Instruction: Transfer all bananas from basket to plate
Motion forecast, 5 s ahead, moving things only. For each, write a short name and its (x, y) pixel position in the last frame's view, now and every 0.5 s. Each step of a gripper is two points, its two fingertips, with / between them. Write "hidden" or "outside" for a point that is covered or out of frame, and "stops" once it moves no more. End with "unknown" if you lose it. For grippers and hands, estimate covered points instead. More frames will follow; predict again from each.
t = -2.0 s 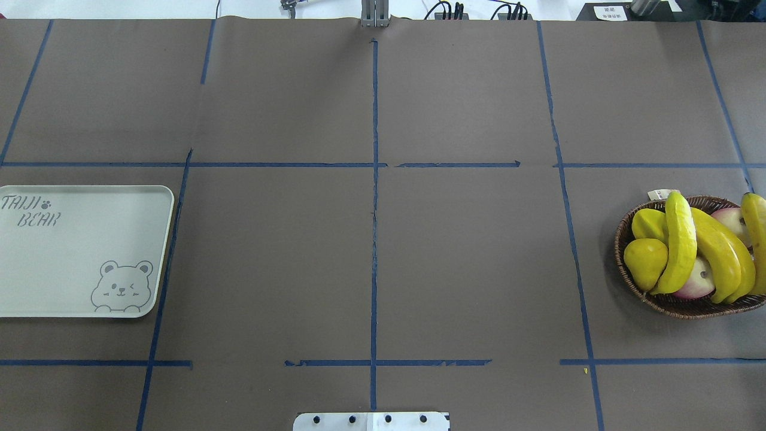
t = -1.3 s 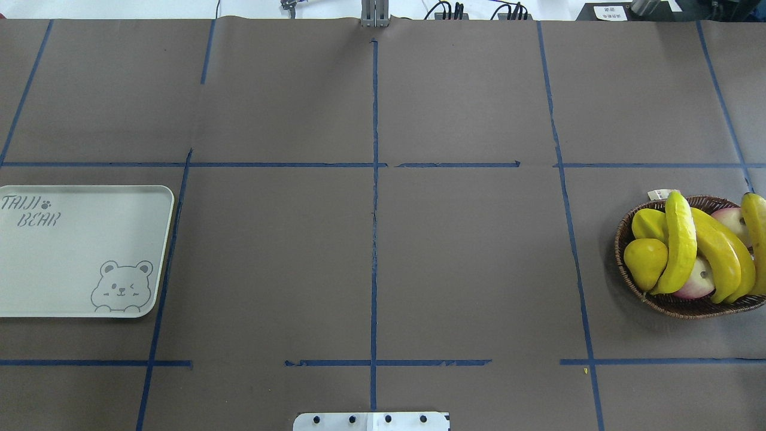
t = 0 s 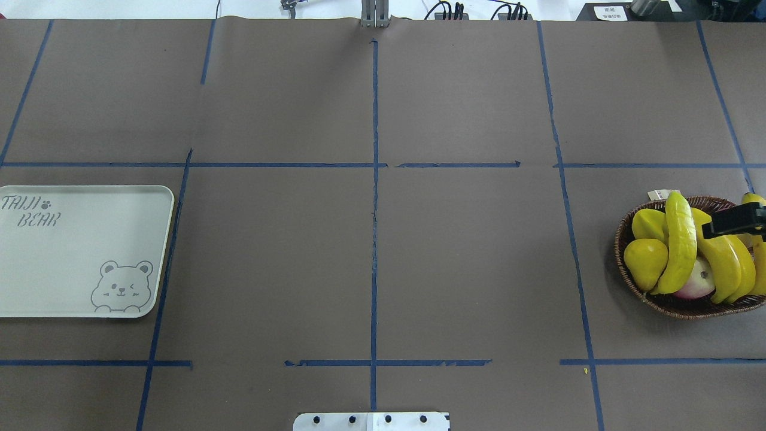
bright yellow banana: (679, 243) (679, 243) (679, 243) (680, 243) (680, 243) (675, 245) (674, 236) (617, 217) (540, 211) (470, 219) (420, 232)
dark yellow banana: (758, 239) (758, 239) (758, 239) (759, 239) (762, 243) hidden (756, 287) (756, 287) hidden hidden (756, 287)
robot's left gripper: outside outside outside outside outside outside outside outside outside outside/(9, 142) (103, 150)/(142, 148)
robot's right gripper: (705, 233)/(759, 235) (640, 254)/(691, 263) (650, 263)/(696, 271) (658, 268)/(699, 276) (660, 269)/(691, 275) (658, 267)/(678, 271) (660, 256)/(679, 261) (605, 235)/(622, 240) (527, 229)/(543, 233) (462, 239)/(478, 243) (410, 257)/(424, 261)

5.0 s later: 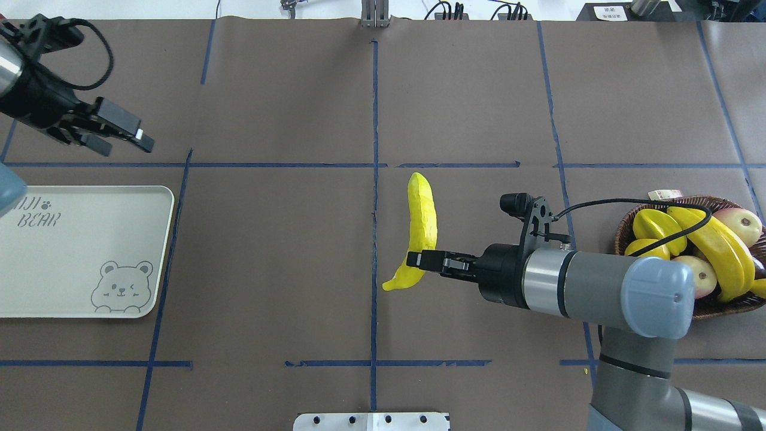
bright yellow banana: (418, 232) (386, 230) (338, 219) (321, 216) (318, 217) (318, 217) (306, 214) (277, 209) (151, 205) (49, 230) (23, 235)
robot's left gripper: (109, 151)/(149, 148) (205, 156)/(248, 142) (255, 170)/(299, 152) (293, 194)/(337, 177) (311, 202)/(348, 188) (323, 201)/(340, 194) (320, 199)/(336, 193) (271, 185)/(286, 178) (156, 180)/(170, 171) (51, 210)/(67, 200) outside/(11, 212)
robot's right gripper: (407, 257)/(421, 261) (356, 255)/(370, 259) (322, 245)/(337, 249) (302, 238)/(318, 242) (299, 237)/(315, 242) (299, 237)/(315, 242) (296, 232)/(331, 243) (323, 233)/(367, 246) (394, 212)/(442, 227) (472, 213)/(524, 218) (488, 213)/(542, 216)

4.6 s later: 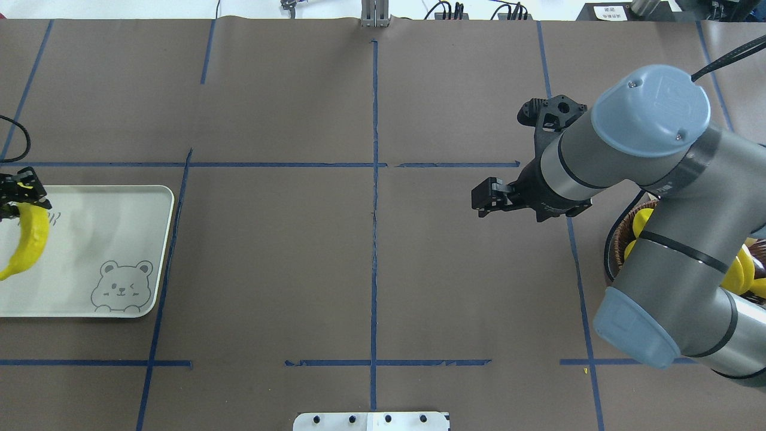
bright yellow banana: (29, 236) (22, 235) (15, 234) stops
robot's left gripper: (31, 215)/(47, 205) outside/(10, 212) outside/(15, 210) outside/(33, 186) (13, 176)/(51, 156) stops
robot's right gripper: (480, 213)/(533, 217) (488, 213)/(542, 216) (489, 213)/(542, 216) (524, 215)/(577, 218) (616, 231)/(669, 220) (676, 250)/(727, 231) (694, 264)/(739, 245) (697, 265)/(733, 251) (701, 267)/(731, 255) (706, 267)/(726, 259) (711, 259)/(729, 252)

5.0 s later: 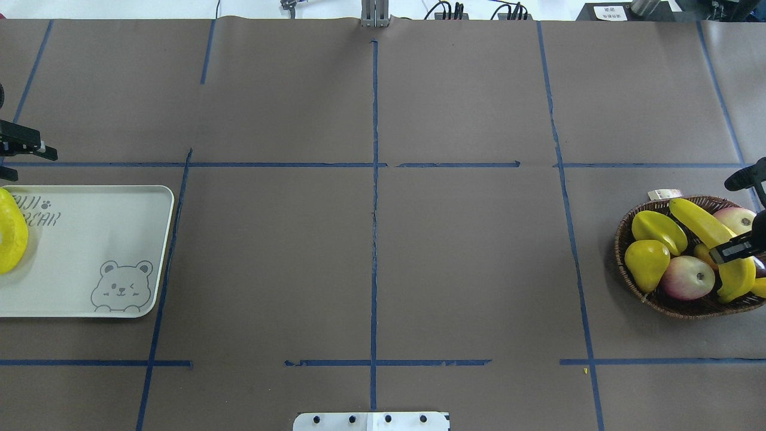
curved golden banana: (718, 245) (695, 227) (670, 210) (583, 217) (496, 230) (406, 245) (371, 248) (363, 247) (362, 247) (361, 247) (349, 243)
robot's left gripper: (17, 176)/(55, 157) (26, 175)/(62, 157) (64, 165)/(97, 149) (130, 158)/(162, 140) (211, 153)/(243, 127) (287, 167)/(320, 135) (341, 204)/(375, 175) (354, 221)/(388, 194) (360, 224)/(386, 203) (365, 220)/(378, 210) (356, 217)/(368, 208)
robot's right gripper: (712, 258)/(730, 251) (719, 235)/(740, 229) (663, 223)/(682, 221) (575, 228)/(591, 229) (483, 240)/(498, 244) (397, 262)/(411, 266) (356, 265)/(371, 268) (349, 263)/(365, 266) (349, 263)/(364, 266) (350, 258)/(365, 262) (344, 252)/(382, 260)

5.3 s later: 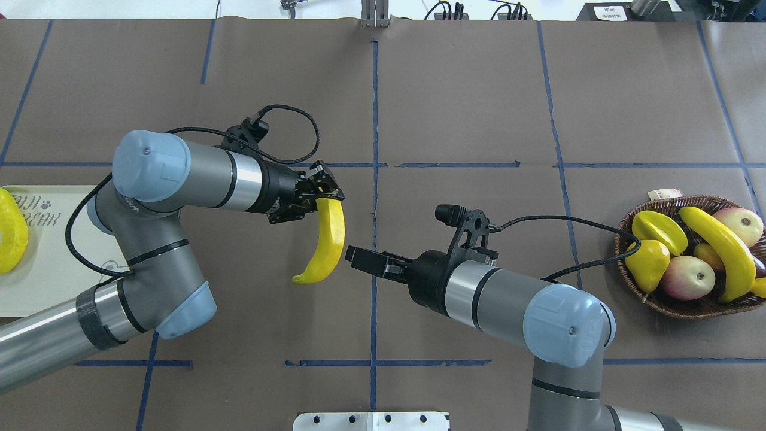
curved golden banana: (327, 236) (255, 223) (170, 230) (98, 228) (49, 226) (40, 227) stops
robot's left gripper: (328, 206)/(341, 196) (253, 191)/(265, 180) (161, 204)/(175, 195) (79, 199)/(94, 191) (44, 199)/(59, 191) (14, 196)/(49, 181) (20, 184)/(63, 164) (54, 180)/(96, 161) (66, 185)/(108, 167) stops
robot's right gripper: (348, 252)/(388, 261) (386, 248)/(433, 258) (443, 239)/(494, 245) (460, 235)/(512, 239) (460, 235)/(513, 238) (462, 235)/(515, 238) (508, 244)/(561, 243) (597, 241)/(650, 230) (676, 238)/(728, 221) (704, 241)/(750, 224) (715, 251)/(756, 237)

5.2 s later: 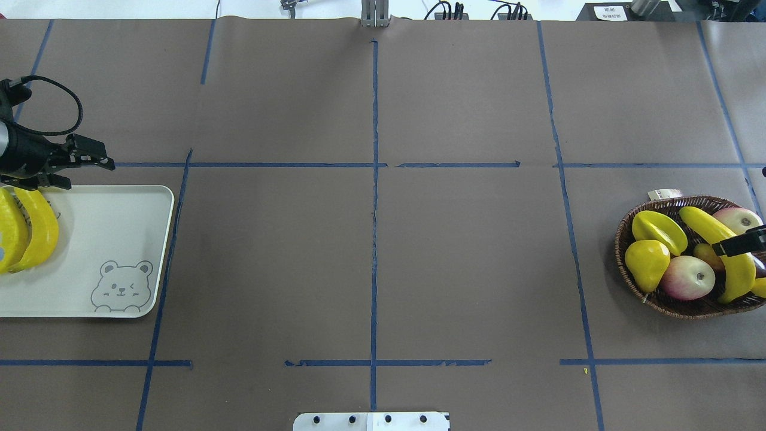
long golden banana: (728, 250) (728, 250) (728, 250) (724, 242) (717, 226) (710, 210) (634, 202) (531, 206) (431, 216) (382, 222) (362, 225)
robot's left gripper: (71, 184)/(112, 167) (71, 184)/(112, 167) (71, 184)/(112, 167) (71, 184)/(112, 167) (71, 185)/(112, 167) (81, 185)/(121, 169) (131, 171)/(168, 154) (211, 161)/(246, 138) (269, 163)/(305, 136) (318, 190)/(355, 158) (347, 208)/(384, 177)
robot's right gripper: (715, 250)/(756, 238) (714, 261)/(752, 250) (716, 271)/(747, 261) (722, 270)/(739, 265) (725, 259)/(743, 253) (721, 237)/(741, 232) (629, 219)/(649, 218) (508, 222)/(529, 225) (409, 239)/(430, 243) (351, 241)/(372, 245) (334, 241)/(355, 246)

